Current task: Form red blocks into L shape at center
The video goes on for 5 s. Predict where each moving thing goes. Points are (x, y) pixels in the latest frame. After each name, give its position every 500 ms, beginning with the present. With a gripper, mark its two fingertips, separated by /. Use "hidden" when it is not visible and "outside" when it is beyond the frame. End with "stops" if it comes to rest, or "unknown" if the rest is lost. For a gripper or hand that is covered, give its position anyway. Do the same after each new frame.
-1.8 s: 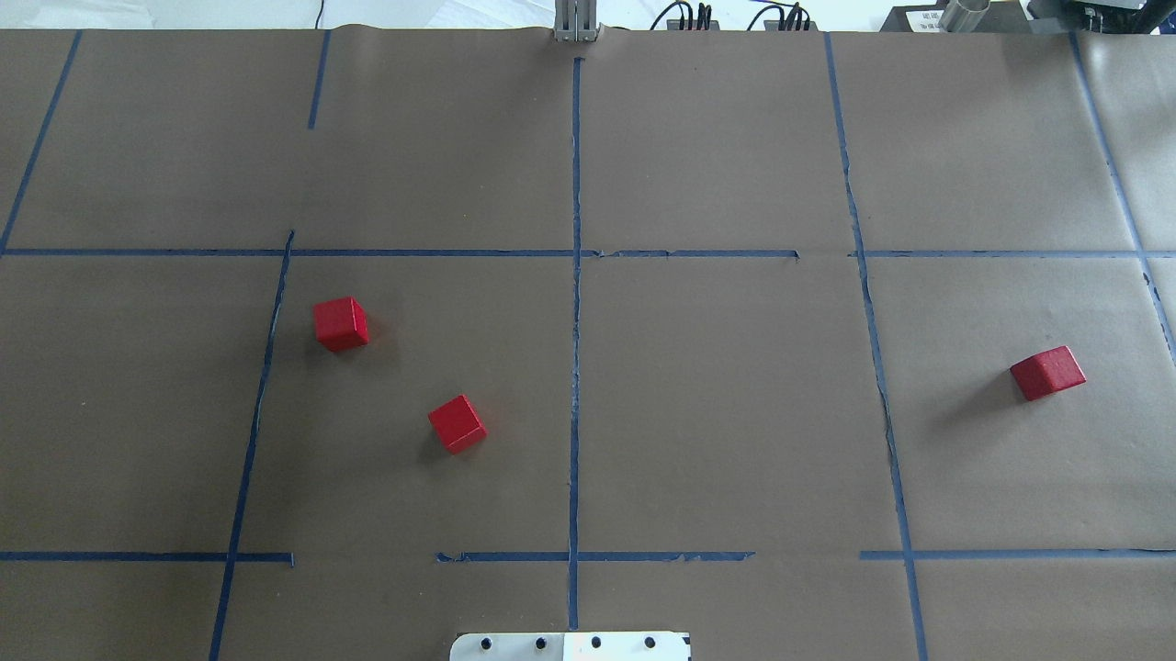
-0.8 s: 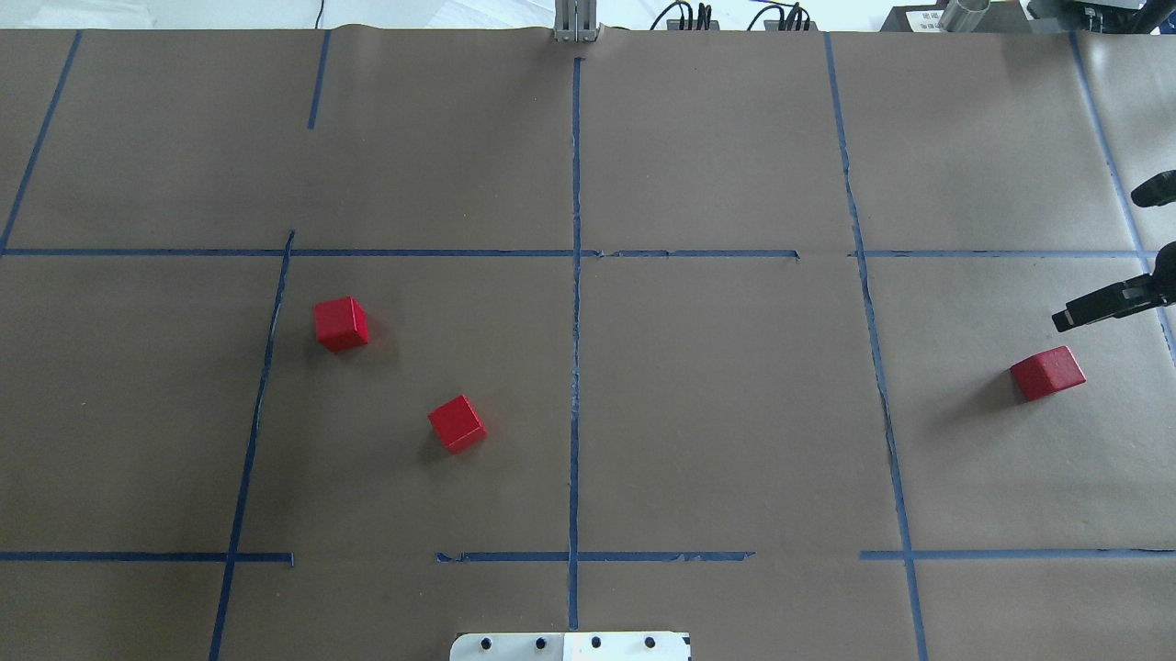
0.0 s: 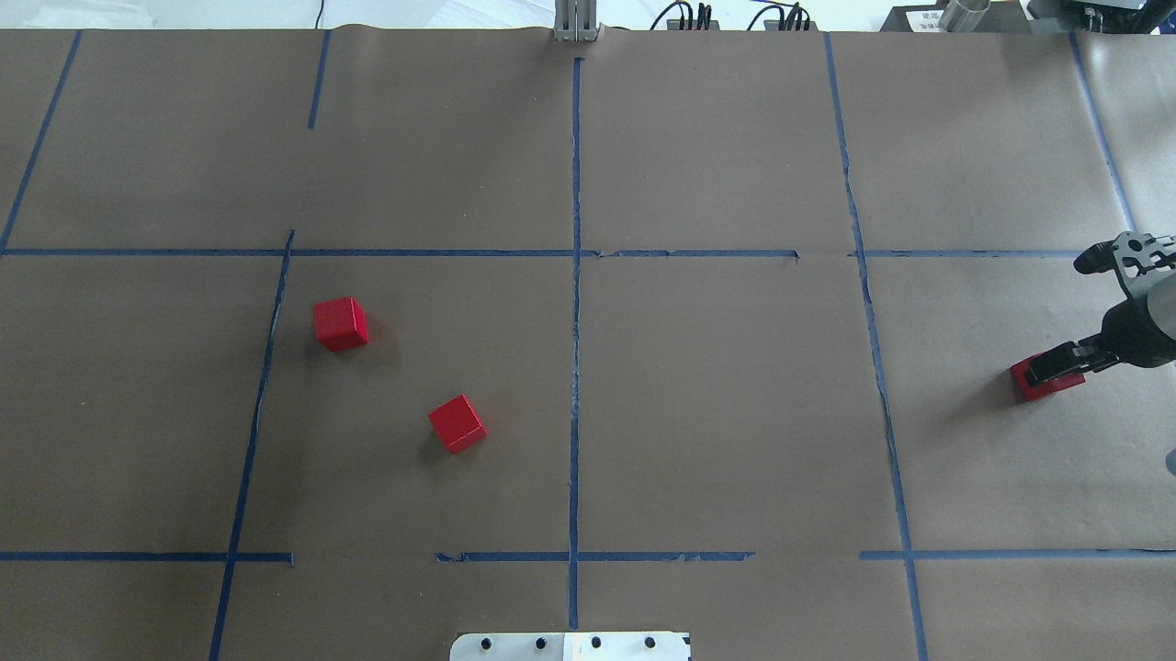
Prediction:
red cube: (1047, 373) (1046, 373) (930, 345) (813, 317) (707, 327) (607, 359) (573, 372) stops
robot's right gripper: (1022, 380)/(1080, 366) (1016, 396)/(1065, 383) (989, 368)/(1024, 359) (828, 312)/(868, 308) (628, 340)/(670, 342) (549, 381)/(589, 381) (546, 391)/(586, 391) (551, 392)/(590, 393) (541, 390)/(602, 390) (553, 306)/(624, 311) (700, 178)/(771, 179)

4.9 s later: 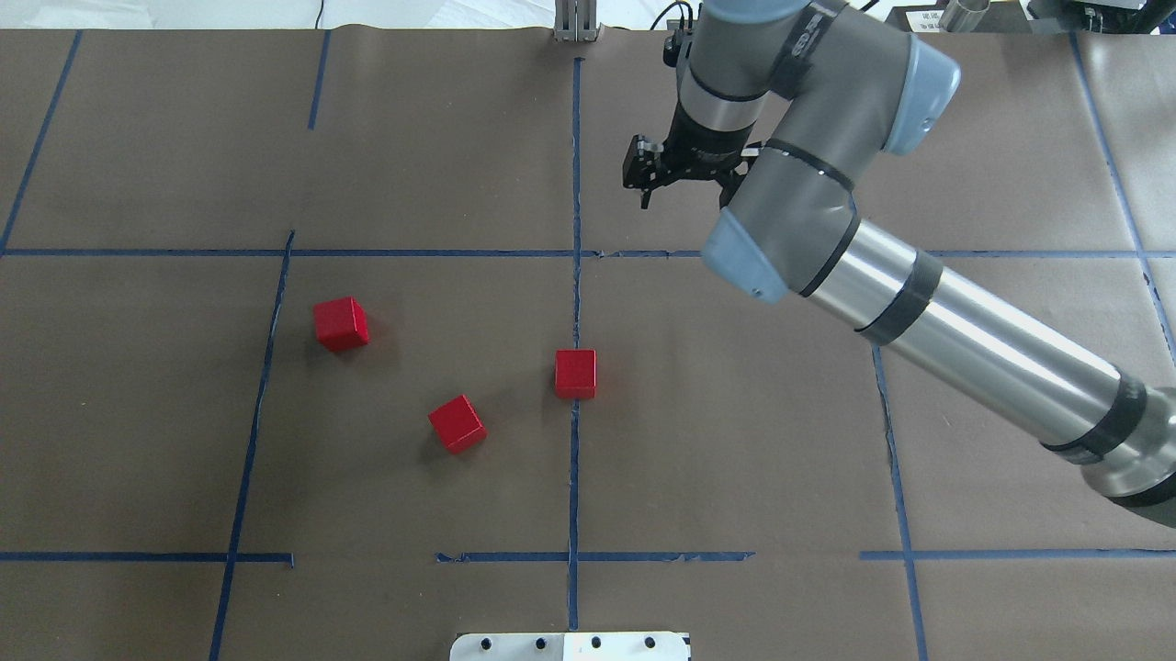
red cube: (458, 424) (458, 424) (458, 424) (458, 424) (458, 424) (458, 424) (458, 424) (458, 424) (458, 424) (455, 421) (461, 388)
robot's left gripper: outside outside outside (48, 289)/(127, 294) (261, 385)/(341, 372) (361, 449)/(432, 412) (403, 453)/(465, 408) (414, 448)/(474, 405) (422, 449)/(480, 406) (435, 445)/(472, 418) (435, 394)/(472, 375)
robot's right gripper: (644, 208)/(716, 211) (879, 142)/(946, 132) (1123, 207)/outside outside outside stops

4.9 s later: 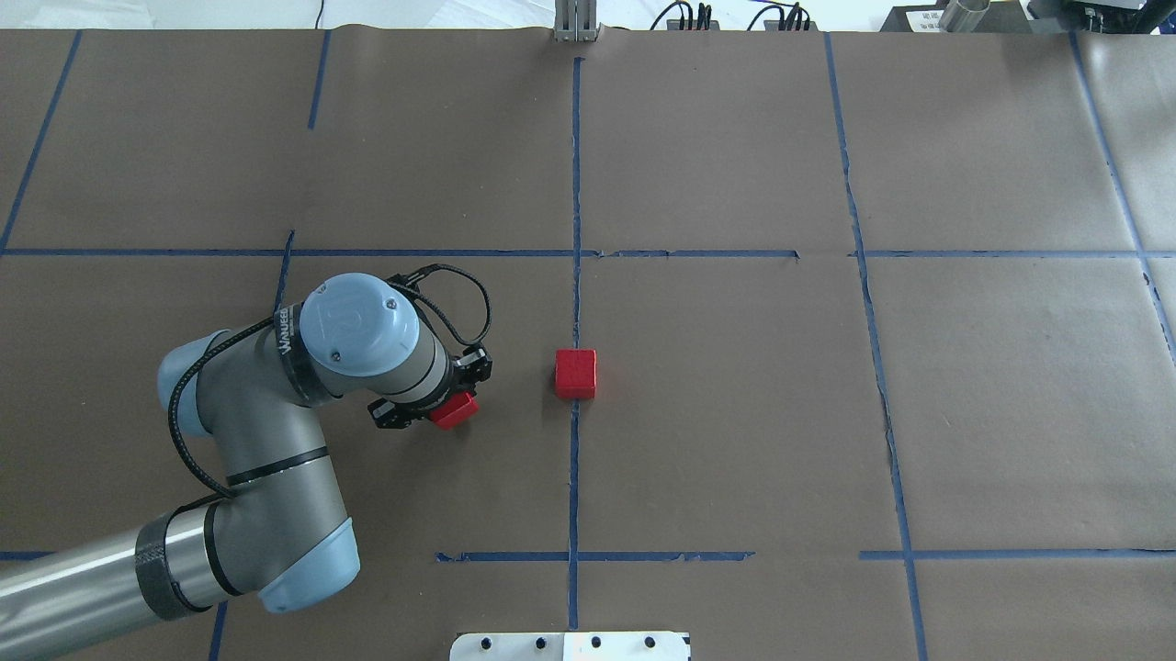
red cube: (450, 402) (487, 351) (521, 317) (548, 320) (575, 323) (575, 332) (575, 336) stops
robot's left gripper: (434, 414)/(470, 393) (446, 349)/(486, 338) (519, 313)/(558, 306) (553, 309)/(592, 305) (558, 326)/(596, 323) (558, 336)/(596, 334) (561, 344)/(599, 342) stops

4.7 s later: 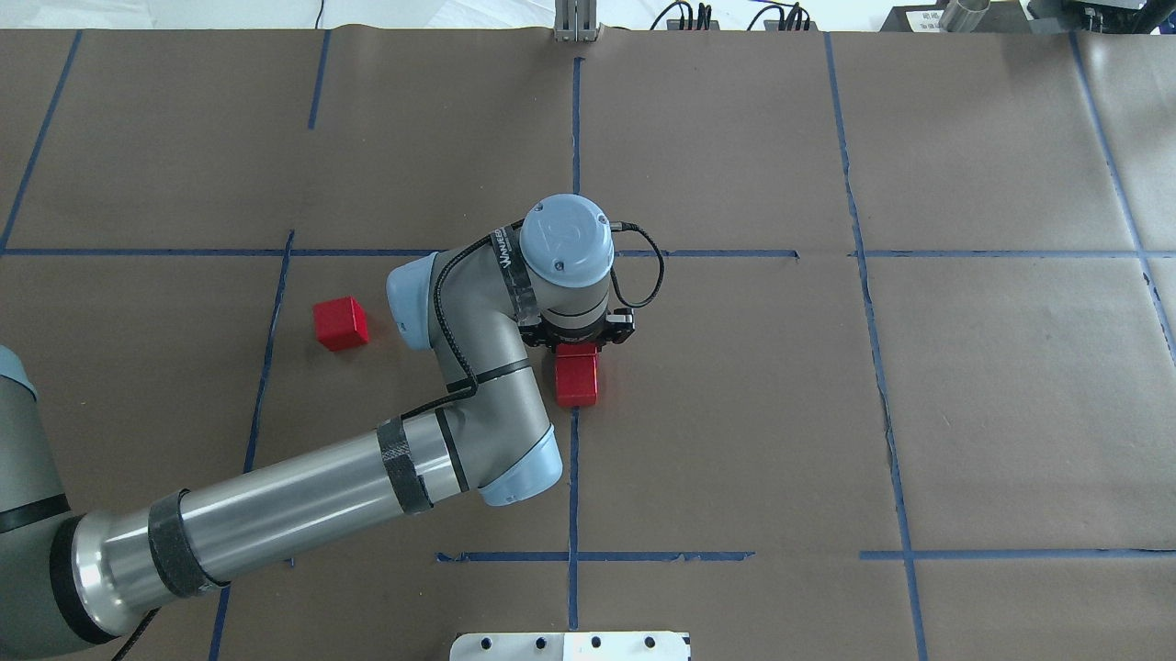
red cube: (340, 323) (340, 323) (340, 323) (340, 323) (340, 323) (340, 323) (340, 323) (348, 321) (360, 318) (406, 291) (460, 309)
robot's left gripper: (559, 350)/(597, 349) (551, 349)/(602, 347) (533, 319)/(601, 312) (426, 285)/(498, 279) (308, 304)/(380, 299) (298, 315)/(367, 309) (299, 322)/(367, 316) (307, 332)/(372, 327) (344, 325)/(383, 317) (390, 309)/(422, 284) (450, 333)/(466, 296)

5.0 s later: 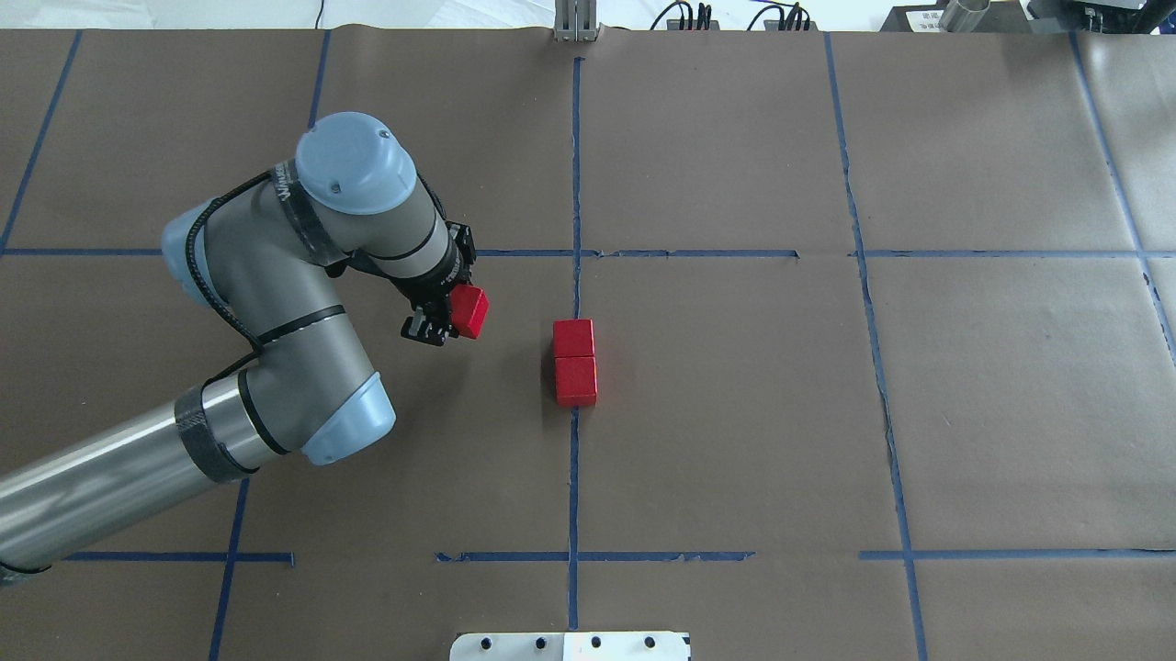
red cube: (463, 310) (489, 324) (515, 338) (526, 343) stops
robot's left gripper: (453, 336)/(468, 299) (497, 373)/(503, 335) (518, 370)/(521, 333) (523, 373)/(525, 336) (529, 371)/(530, 334) (529, 371)/(531, 334) (531, 371)/(532, 334) (532, 370)/(534, 333) (531, 375)/(535, 329) (531, 376)/(540, 312) (474, 372)/(511, 304)

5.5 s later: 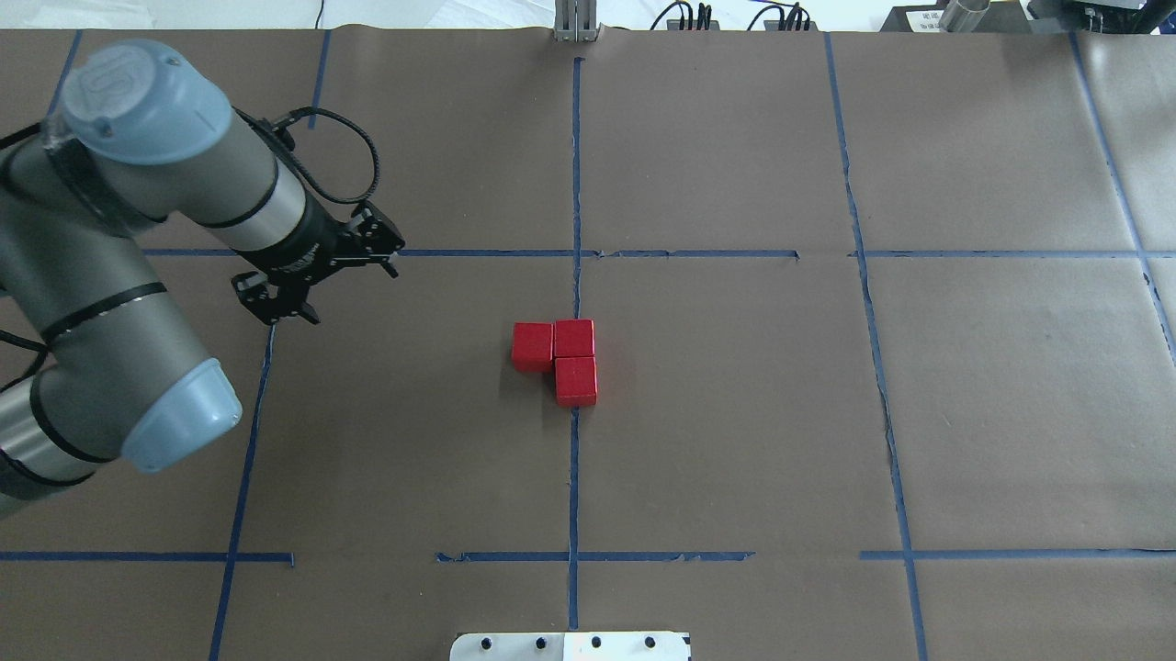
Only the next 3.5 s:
robot's left gripper: (318, 317)/(389, 274) (109, 262)/(191, 250) outside outside outside outside stops

